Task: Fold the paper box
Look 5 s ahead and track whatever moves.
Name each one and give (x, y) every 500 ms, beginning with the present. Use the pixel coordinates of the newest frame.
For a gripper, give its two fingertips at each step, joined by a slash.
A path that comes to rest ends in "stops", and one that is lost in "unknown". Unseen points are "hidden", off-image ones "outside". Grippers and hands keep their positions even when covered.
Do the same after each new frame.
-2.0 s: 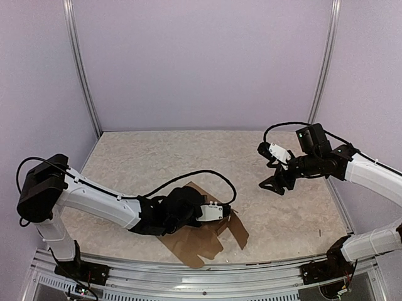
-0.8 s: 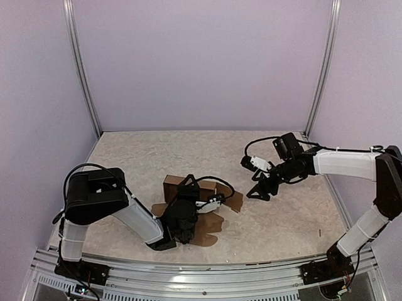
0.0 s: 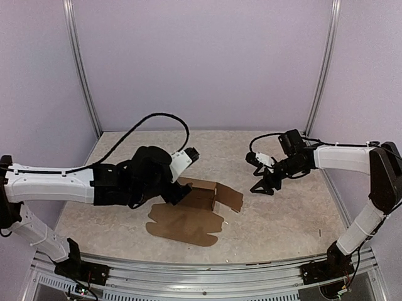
brown cardboard box: (190, 210) (190, 210) (185, 211) (182, 212) (182, 212) (182, 212) (182, 212) (183, 214) (182, 214) (183, 217) (181, 217)
robot's left gripper: (173, 164)/(191, 185) (154, 164)/(171, 169) (156, 186)/(169, 188) (147, 175)/(161, 176) (151, 179)/(163, 179) (156, 182)/(166, 181) (157, 184)/(167, 183) (157, 187)/(167, 186) (157, 188)/(167, 187) (158, 189)/(169, 188) (163, 190)/(174, 189)
robot's right gripper: (251, 191)/(254, 175) (241, 203)/(242, 187) (232, 208)/(233, 191) (227, 210)/(228, 193) (232, 217)/(232, 200) (224, 224)/(224, 207) (226, 221)/(225, 202) (241, 196)/(245, 179) (230, 218)/(231, 199) (218, 221)/(220, 203) (208, 216)/(215, 198)

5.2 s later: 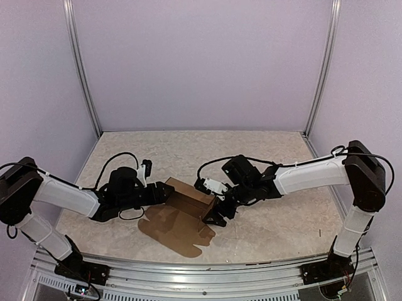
brown cardboard box: (178, 216) (175, 209) (173, 206) (178, 202) (188, 201) (192, 204) (192, 204) (192, 205) (193, 206) (196, 208) (203, 207)
robot's left gripper: (162, 191)/(173, 189) (162, 197)/(173, 195) (147, 202)/(159, 200) (159, 220)/(165, 220) (185, 224)/(190, 225) (192, 195)/(203, 198) (174, 159)/(186, 167) (181, 173)/(191, 180) (185, 173)/(194, 180) (192, 176)/(199, 183) (193, 176)/(201, 183)
robot's right gripper: (204, 221)/(212, 201) (200, 210)/(212, 191) (199, 208)/(211, 188) (199, 209)/(210, 189) (206, 203)/(218, 184) (230, 183)/(238, 163) (236, 175)/(244, 160) (229, 184)/(235, 170) (220, 191)/(225, 177) (212, 196)/(217, 180) (212, 191)/(218, 180)

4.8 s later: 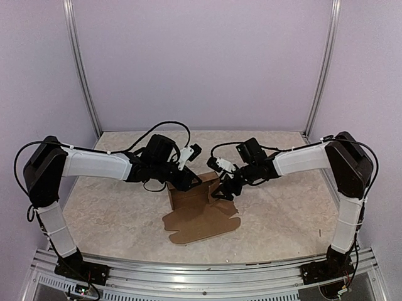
brown cardboard box: (199, 209) (209, 204) (211, 199) (212, 194) (212, 190) (208, 187) (209, 180) (208, 173) (207, 171) (207, 171) (216, 187)
robot's left gripper: (193, 176)/(201, 183) (193, 176)/(201, 183) (193, 175)/(200, 181) (193, 174)/(200, 180) (193, 171)/(200, 177) (185, 165)/(193, 168) (188, 163)/(195, 165) (188, 161)/(195, 164) (177, 160)/(186, 162) (165, 165)/(176, 166) (154, 168)/(165, 168)
robot's right gripper: (212, 195)/(218, 181) (213, 185)/(218, 178) (209, 183)/(215, 173) (206, 181)/(209, 170) (204, 174)/(207, 167) (204, 172)/(207, 165) (197, 163)/(201, 156) (193, 164)/(196, 159) (200, 170)/(203, 165) (214, 184)/(219, 181) (220, 184)/(226, 183)

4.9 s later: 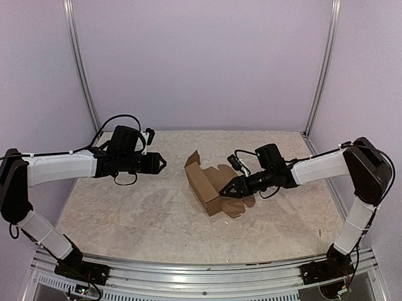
brown cardboard box: (217, 187) (211, 191) (206, 195) (204, 196) (204, 196) (204, 196) (204, 197) (204, 197) (204, 197) (205, 195) (205, 172)
robot's left gripper: (154, 164)/(166, 164) (171, 183)/(183, 183) (167, 189)/(179, 189) (157, 180)/(171, 179) (174, 168)/(187, 168) (180, 173)/(192, 173) (181, 173)/(192, 173) (181, 173)/(191, 173) (182, 174)/(192, 174) (181, 174)/(189, 173) (180, 172)/(187, 171)
robot's right gripper: (221, 192)/(227, 191) (245, 172)/(249, 168) (239, 207)/(241, 201) (234, 234)/(234, 225) (239, 161)/(242, 153) (225, 153)/(229, 148) (215, 170)/(218, 162) (213, 177)/(214, 168) (204, 178)/(204, 167) (196, 175)/(197, 167) (187, 168)/(188, 161)

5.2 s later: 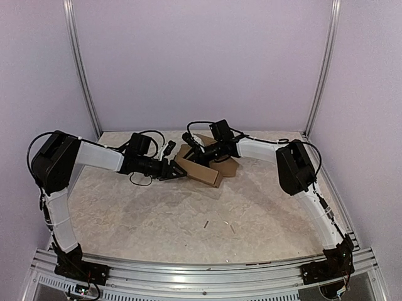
brown cardboard box: (206, 161) (206, 172) (206, 179) (207, 179) (212, 186) (208, 204) (207, 206) (208, 216) (208, 221) stops
robot's left gripper: (180, 175)/(186, 174) (174, 173)/(182, 171) (170, 170)/(178, 167) (169, 169)/(178, 167) (170, 168)/(181, 166) (177, 174)/(189, 174) (178, 178)/(191, 179) (185, 177)/(197, 178) (189, 183)/(202, 185) (191, 191)/(203, 192) (192, 193)/(203, 194)
robot's right gripper: (182, 167)/(183, 161) (187, 179)/(188, 175) (190, 179)/(194, 174) (219, 160)/(221, 157) (225, 184)/(226, 181) (228, 197)/(230, 194) (236, 194)/(237, 191) (242, 209)/(244, 205) (256, 200)/(258, 193) (243, 171)/(245, 164) (230, 196)/(230, 184)

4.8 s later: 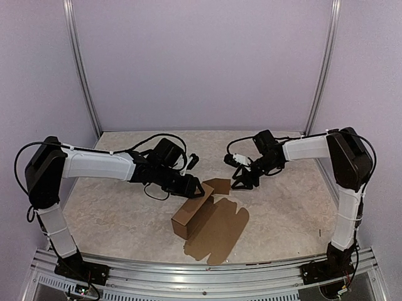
brown cardboard box: (208, 222) (207, 224) (205, 226) (201, 224) (201, 220) (204, 214) (204, 206) (208, 201) (209, 203) (203, 204) (202, 202)
robot's left gripper: (192, 193)/(203, 194) (192, 194)/(202, 194) (190, 196)/(199, 195) (188, 191)/(193, 189) (189, 192)/(194, 188) (188, 188)/(192, 182) (187, 182)/(189, 175) (188, 182)/(191, 175) (184, 188)/(187, 180) (180, 186)/(183, 178) (179, 185)/(181, 177)
robot's right gripper: (232, 188)/(233, 178) (223, 199)/(222, 185) (210, 204)/(211, 188) (200, 203)/(202, 192) (196, 195)/(198, 192) (196, 188)/(198, 185) (195, 181)/(197, 180) (197, 180)/(201, 179) (195, 181)/(200, 179) (193, 179)/(198, 177) (188, 178)/(191, 175)

